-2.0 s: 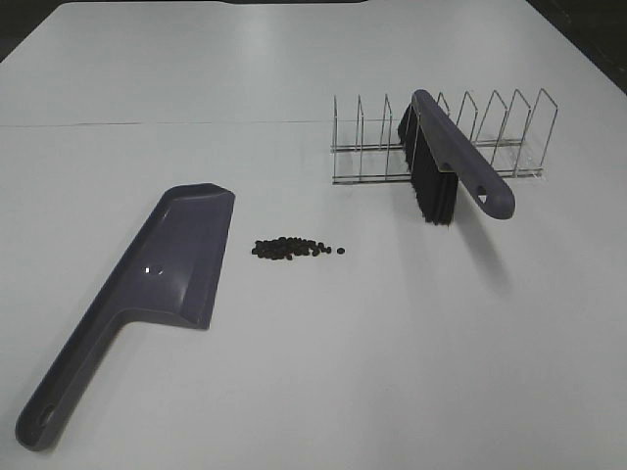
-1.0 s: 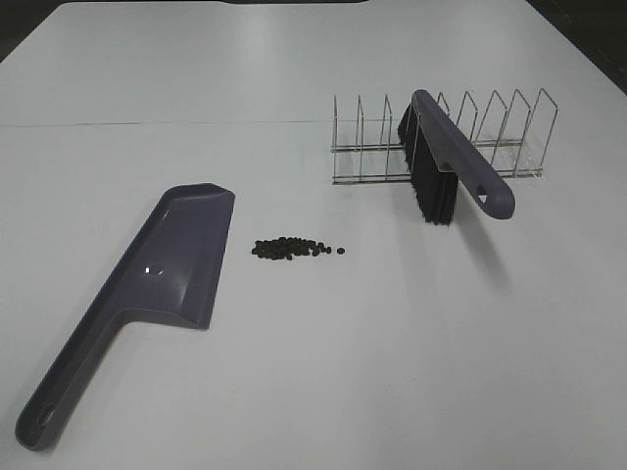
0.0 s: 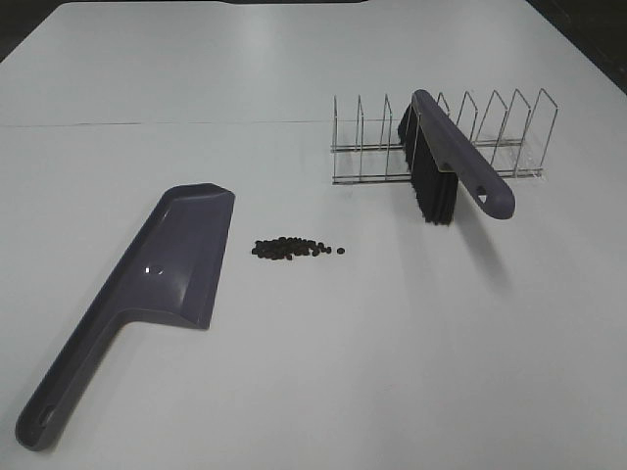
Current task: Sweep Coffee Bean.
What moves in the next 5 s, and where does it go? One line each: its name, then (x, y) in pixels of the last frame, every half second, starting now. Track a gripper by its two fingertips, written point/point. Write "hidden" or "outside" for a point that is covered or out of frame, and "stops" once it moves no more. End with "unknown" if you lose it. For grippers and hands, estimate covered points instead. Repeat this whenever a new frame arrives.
left gripper: outside outside outside outside outside outside outside (0, 220)/(5, 237) (17, 269)/(56, 284) (39, 329)/(120, 344) (59, 338)/(134, 352)

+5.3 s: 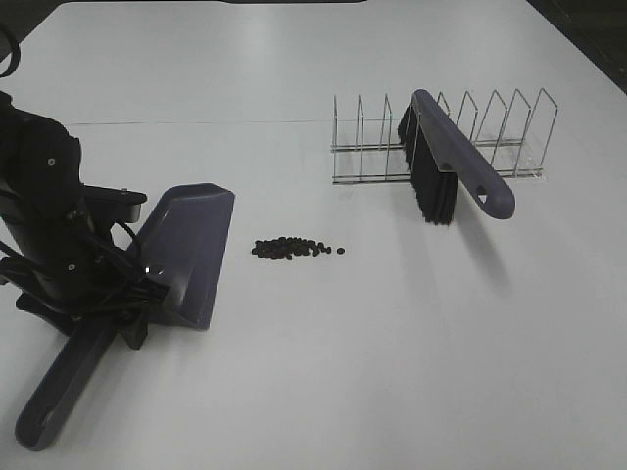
dark purple dustpan: (142, 291) (141, 288) (141, 283) (148, 264) (154, 249) (151, 249) stops
left gripper: (72, 335)/(135, 349) (76, 331)/(123, 342) (80, 324)/(112, 335) (85, 304)/(112, 317) (89, 287)/(111, 302) (84, 286)/(106, 301) (80, 284)/(101, 301) stops
right gripper: outside outside outside outside outside outside (547, 32)/(622, 29) (484, 52)/(550, 51) (427, 94)/(482, 95) (420, 140)/(467, 140) (428, 149)/(465, 146)

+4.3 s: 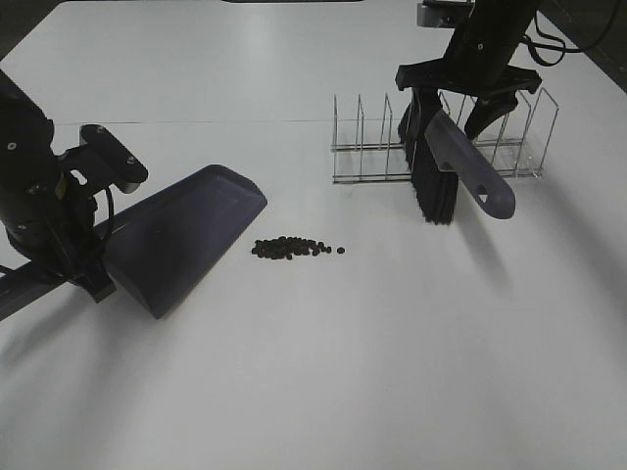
dark purple dustpan: (147, 249) (147, 249) (147, 249) (147, 249) (147, 249) (144, 252) (149, 266) (146, 271) (150, 278) (153, 283) (154, 284)
purple brush with black bristles: (447, 160) (449, 159) (452, 159) (470, 112) (513, 76) (544, 123) (520, 203) (459, 224) (410, 232) (353, 250) (289, 244)
pile of dark coffee beans: (291, 248) (291, 248) (291, 248) (291, 248) (291, 248) (291, 248) (291, 248) (291, 248) (291, 248) (286, 248) (241, 249)
left gripper: (78, 284)/(100, 301) (79, 283)/(100, 300) (79, 283)/(101, 300) (79, 283)/(101, 300) (79, 283)/(101, 300) (76, 289)/(96, 306) (80, 307)/(101, 324) (82, 312)/(105, 328) (74, 310)/(96, 327) stops
right gripper: (417, 137)/(468, 138) (425, 146)/(466, 144) (433, 155)/(463, 150) (446, 109)/(479, 99) (487, 72)/(524, 58) (528, 116)/(568, 103) (490, 205)/(526, 194) (423, 224)/(452, 212) (377, 227)/(406, 218) (322, 242)/(351, 233) (264, 233)/(294, 228)

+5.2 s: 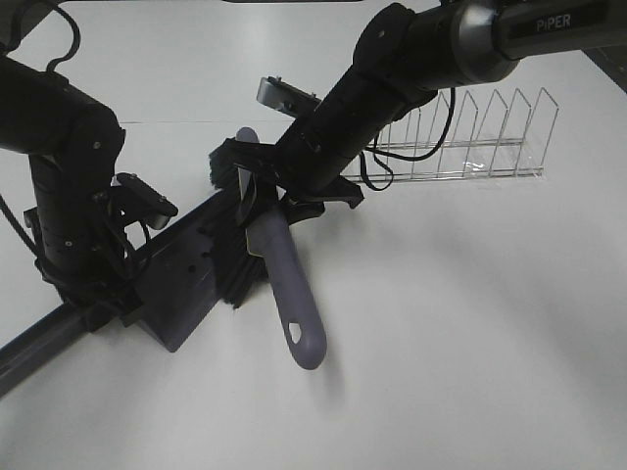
dark purple dustpan: (154, 284) (151, 286) (149, 287) (145, 287) (144, 290) (144, 296) (144, 297) (133, 295) (135, 296) (135, 297) (132, 301)
purple brush with black bristles: (263, 237) (294, 211) (325, 184) (349, 189) (312, 219) (256, 206) (297, 144) (353, 203) (278, 239) (243, 219) (236, 229)
pile of dark coffee beans: (217, 250) (205, 251) (194, 253) (187, 252) (184, 254) (180, 258) (178, 260) (165, 260) (168, 260) (168, 262) (164, 267)
left gripper: (73, 313)/(94, 330) (70, 316)/(91, 333) (66, 319)/(88, 336) (63, 319)/(87, 337) (63, 323)/(87, 341) (65, 328)/(89, 346) (62, 330)/(86, 348) (46, 333)/(69, 352) (52, 332)/(75, 352) (55, 332)/(79, 351) (46, 339)/(69, 358)
right gripper: (241, 224)/(272, 221) (270, 204)/(301, 198) (299, 184)/(329, 175) (322, 192)/(351, 182) (285, 216)/(314, 206) (234, 199)/(264, 189) (275, 143)/(305, 132) (324, 206)/(354, 193) (252, 231)/(282, 224) (223, 206)/(254, 202) (216, 215)/(247, 212)

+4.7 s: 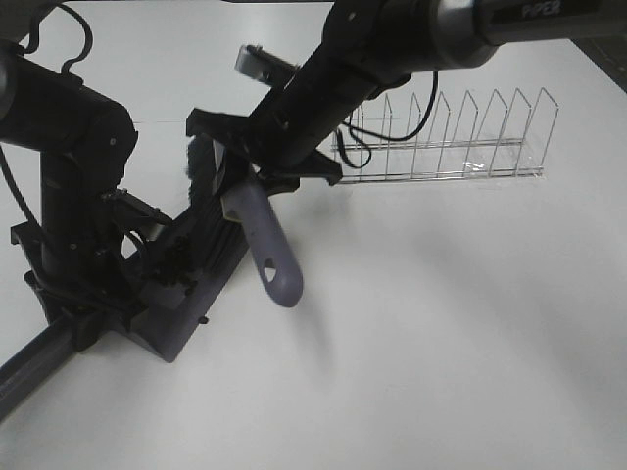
dark purple dustpan: (135, 298) (130, 303) (125, 308) (126, 309) (126, 309) (126, 308) (126, 289) (127, 268) (131, 238) (132, 246) (133, 246)
purple brush with black bristles: (234, 210) (237, 239) (239, 269) (239, 225) (245, 254) (211, 280) (306, 219) (404, 164) (543, 185) (547, 192) (537, 180)
pile of dark coffee beans: (168, 262) (161, 269) (154, 276) (155, 278) (155, 278) (155, 278) (148, 256) (142, 233) (144, 209) (147, 216) (148, 218)
left gripper: (56, 332)/(79, 351) (42, 342)/(64, 361) (27, 352)/(48, 372) (28, 355)/(49, 374) (28, 355)/(49, 375) (29, 354)/(50, 373) (43, 333)/(68, 349) (57, 312)/(87, 324) (71, 287)/(104, 295) (72, 294)/(106, 302) (72, 294)/(106, 302)
right gripper: (216, 195)/(247, 193) (216, 226)/(247, 222) (217, 257)/(248, 251) (217, 210)/(249, 206) (222, 237)/(255, 234) (189, 258)/(225, 260) (278, 203)/(314, 200) (373, 154)/(409, 145) (520, 181)/(557, 169) (524, 187)/(558, 176) (514, 176)/(549, 168)

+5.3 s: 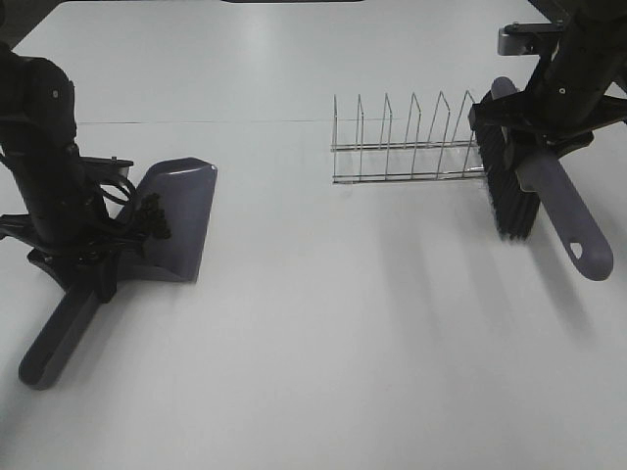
purple brush with black bristles: (532, 173) (523, 161) (513, 151) (502, 148) (502, 169) (497, 147) (497, 138) (500, 133) (496, 152) (493, 171) (489, 191)
left gripper: (72, 294)/(106, 303) (72, 294)/(106, 303) (72, 294)/(106, 303) (72, 294)/(106, 303) (72, 294)/(106, 303) (72, 294)/(106, 303) (72, 294)/(106, 303) (72, 294)/(106, 303) (72, 292)/(120, 299) (72, 291)/(134, 295) (72, 289)/(149, 291)
right gripper: (509, 170)/(544, 164) (500, 157)/(534, 149) (491, 147)/(524, 139) (484, 147)/(517, 141) (487, 170)/(520, 163) (483, 149)/(516, 141) (483, 140)/(516, 132) (484, 137)/(517, 128) (482, 117)/(526, 106) (479, 95)/(535, 84) (477, 73)/(545, 62)

